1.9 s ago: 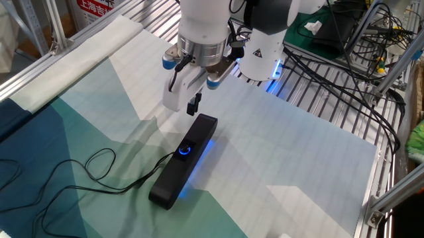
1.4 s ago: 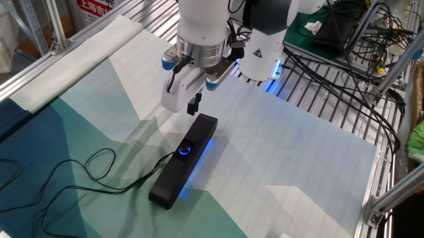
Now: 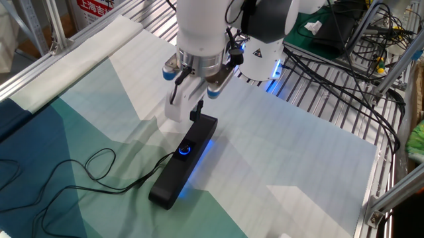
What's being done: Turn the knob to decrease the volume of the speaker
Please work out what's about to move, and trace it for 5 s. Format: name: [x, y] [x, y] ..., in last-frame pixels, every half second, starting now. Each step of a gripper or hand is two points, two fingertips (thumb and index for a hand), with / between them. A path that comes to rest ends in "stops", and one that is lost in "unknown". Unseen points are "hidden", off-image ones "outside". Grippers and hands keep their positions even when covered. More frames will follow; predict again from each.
gripper: [195, 119]/[195, 119] [194, 128]/[194, 128] [193, 136]/[193, 136] [193, 140]/[193, 140] [188, 145]/[188, 145] stops

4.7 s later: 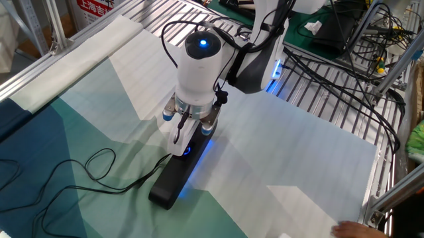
black speaker with blue-lit knob: [184, 161] [184, 161] [182, 160] [181, 160] [182, 159] [188, 158] [192, 157] stops
human hand on the left: outside [184, 192]/[151, 188] [185, 192]/[153, 190] [186, 191]/[156, 193] [190, 190]/[160, 194] [207, 185]/[178, 193] [239, 194]/[214, 200] [272, 212]/[252, 214] outside outside outside
gripper: [187, 147]/[187, 147] [192, 136]/[181, 158] stops

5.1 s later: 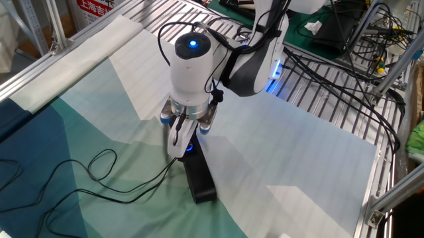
gripper: [192, 137]/[183, 159] [191, 137]/[182, 160] [191, 137]/[182, 160] [191, 137]/[182, 160] [191, 137]/[182, 160] [191, 138]/[182, 159] [187, 146]/[186, 150] stops

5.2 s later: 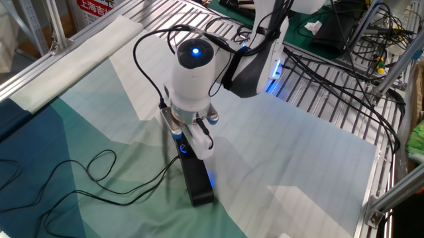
gripper: [185, 145]/[187, 149] [185, 145]/[188, 149] [185, 145]/[188, 149] [184, 145]/[188, 148] [184, 145]/[189, 148] [184, 145]/[189, 148] [184, 145]/[189, 148] [184, 145]/[189, 148] [184, 145]/[189, 148] [184, 145]/[189, 148] [175, 140]/[200, 153]

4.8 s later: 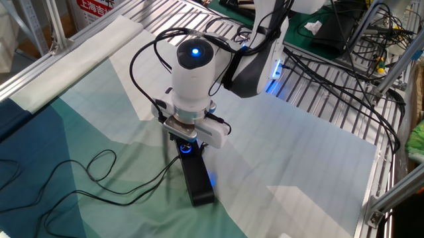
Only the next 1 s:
gripper: [182, 144]/[192, 149] [177, 139]/[202, 152] [182, 127]/[208, 142]

